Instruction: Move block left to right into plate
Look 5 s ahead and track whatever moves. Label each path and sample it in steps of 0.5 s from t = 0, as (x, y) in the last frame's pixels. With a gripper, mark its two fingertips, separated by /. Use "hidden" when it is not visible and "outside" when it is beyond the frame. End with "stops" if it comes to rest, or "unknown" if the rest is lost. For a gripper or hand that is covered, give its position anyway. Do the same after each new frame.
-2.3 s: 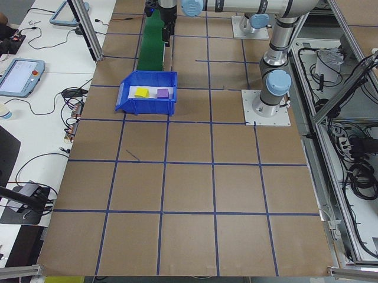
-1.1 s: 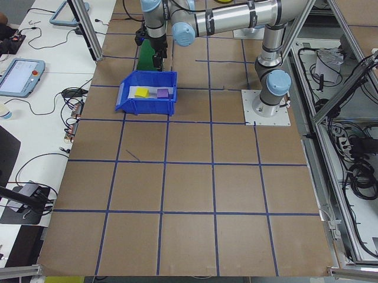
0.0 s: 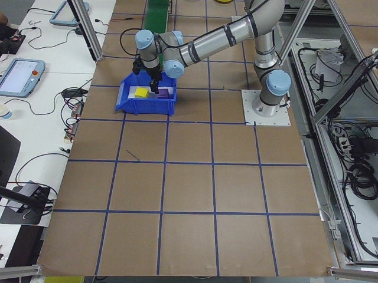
purple block: (163, 94) (163, 94) (163, 94) (163, 94) (163, 94) (163, 94) (160, 89) (155, 82) (150, 74) (146, 46) (146, 50)
robot's left gripper: (157, 93)/(160, 80) (158, 93)/(161, 81) (158, 93)/(161, 82) (160, 95)/(163, 84) (161, 96)/(163, 85) (162, 98)/(165, 86) (165, 95)/(165, 94) (160, 92)/(160, 92) (153, 72)/(153, 72) (148, 43)/(149, 43) (148, 47)/(148, 46)

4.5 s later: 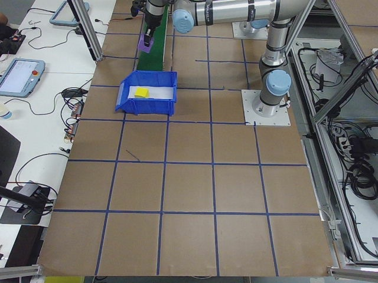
purple block: (146, 44) (146, 50) (147, 56) (148, 60) (149, 57) (149, 54) hidden hidden (151, 42) (152, 40) (152, 38)
yellow block: (142, 93) (142, 93) (142, 93) (142, 93) (142, 93) (142, 93) (142, 93) (142, 93) (142, 93) (140, 85) (137, 74)
robot's left gripper: (148, 43)/(149, 42) (148, 48)/(149, 47) (149, 59)/(153, 48) (147, 58)/(150, 46) (141, 54)/(145, 42) (136, 73)/(138, 59) (132, 87)/(136, 75) (132, 93)/(138, 81) (137, 96)/(144, 85) (143, 94)/(144, 92) (137, 88)/(138, 87)

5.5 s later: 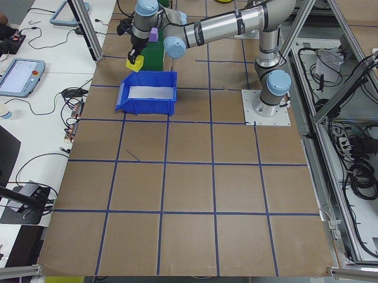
purple block: (152, 35) (153, 32) (153, 29) hidden hidden (155, 19) (155, 17) (155, 14) (156, 11) (156, 9) (156, 6)
yellow block: (135, 63) (139, 61) (144, 58) (145, 60) (146, 57) (146, 53) (147, 49) (147, 46) (148, 42) (148, 39) (149, 36)
robot's left gripper: (135, 60)/(135, 59) (140, 51)/(141, 50) (141, 60)/(147, 49) (142, 60)/(147, 49) (151, 50)/(156, 39) (171, 45)/(175, 35) (174, 48)/(178, 37) stops
robot's right gripper: outside outside outside outside outside outside outside outside outside (155, 1)/outside (153, 3)/(156, 1)

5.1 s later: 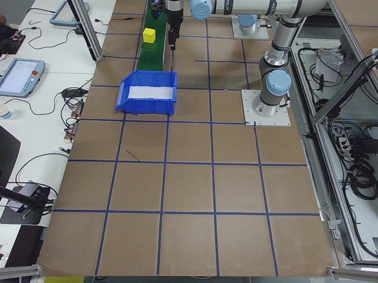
yellow block: (149, 35) (149, 32) (150, 29) (151, 26) (151, 23) (152, 20) (152, 17) (153, 14) (153, 11) (154, 8) (154, 6)
robot's right gripper: (153, 4)/(156, 2) (156, 4)/(157, 3) outside outside outside outside outside outside outside outside outside

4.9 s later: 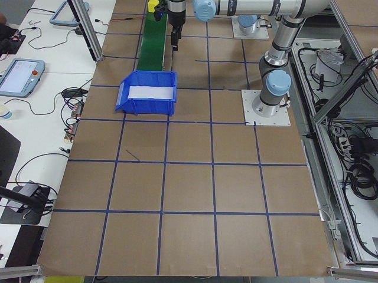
robot's right gripper: outside (150, 5)/(152, 3) (154, 2)/(154, 1) outside outside outside outside outside outside outside outside

